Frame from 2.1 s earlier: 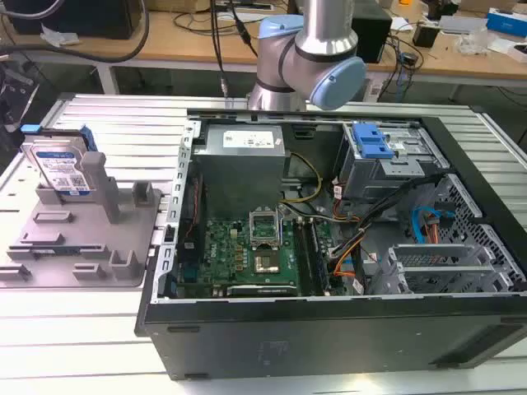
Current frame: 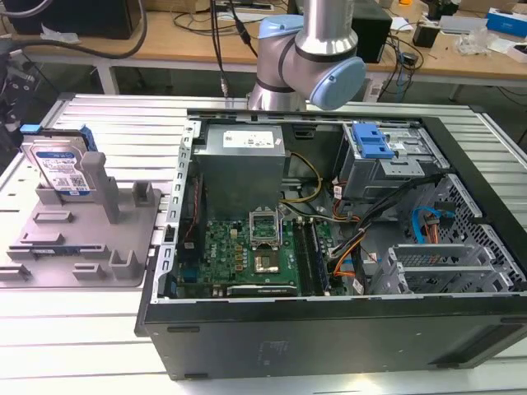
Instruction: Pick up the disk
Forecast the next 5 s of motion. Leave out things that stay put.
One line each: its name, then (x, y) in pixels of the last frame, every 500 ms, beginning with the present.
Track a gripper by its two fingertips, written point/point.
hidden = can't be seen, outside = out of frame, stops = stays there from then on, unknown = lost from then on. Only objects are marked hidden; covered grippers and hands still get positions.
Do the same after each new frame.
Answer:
black two-finger gripper: (2, 150)/(21, 146) (2, 150)/(21, 146) (3, 151)/(22, 145) (3, 151)/(22, 145) (4, 151)/(22, 144) (5, 151)/(23, 143) (6, 152)/(23, 142) (7, 152)/(24, 142) (9, 152)/(24, 140) (12, 151)/(25, 139) (14, 145)/(24, 135)

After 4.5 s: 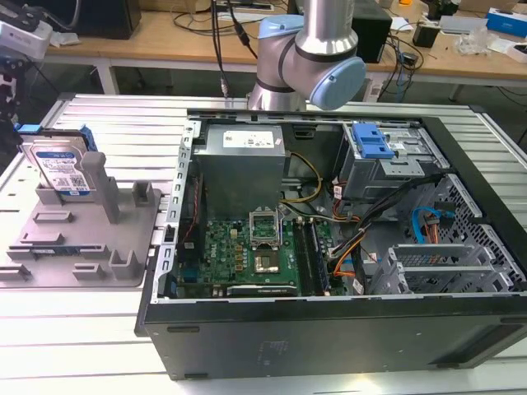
black two-finger gripper: (12, 151)/(25, 139) (14, 145)/(24, 135) (16, 141)/(24, 132) (16, 139)/(25, 130) (18, 136)/(26, 127) (18, 135)/(29, 124) (17, 134)/(33, 123) (15, 128)/(33, 118) (14, 130)/(32, 118) (15, 132)/(33, 120) (18, 136)/(35, 123)

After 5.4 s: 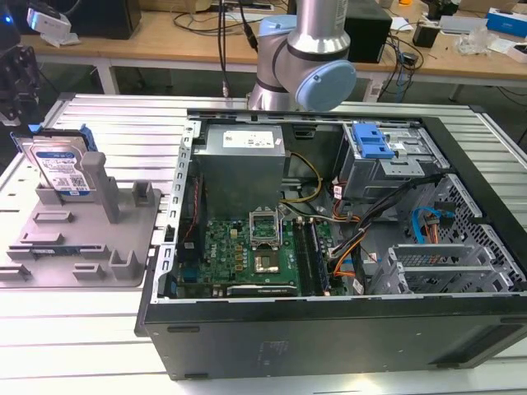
black two-finger gripper: (21, 139)/(37, 126) (24, 142)/(39, 128) (27, 146)/(42, 132) (28, 149)/(43, 135) (30, 151)/(45, 137) (31, 153)/(45, 139) (32, 154)/(47, 140) (34, 156)/(47, 142) (36, 156)/(45, 144) stops

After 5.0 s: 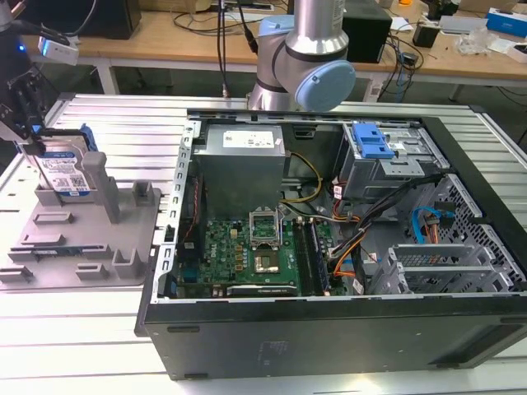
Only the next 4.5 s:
hard disk in blue caddy: (59, 165) (59, 165) (59, 164) (57, 160) (54, 154) (51, 147) (46, 138) (40, 123) (33, 108) (27, 93)
black two-finger gripper: (37, 155)/(44, 146) (37, 155)/(44, 146) (36, 154)/(43, 145) (34, 150)/(40, 141) (30, 144)/(36, 135) (25, 136)/(32, 127) (21, 129)/(28, 120) outside outside outside

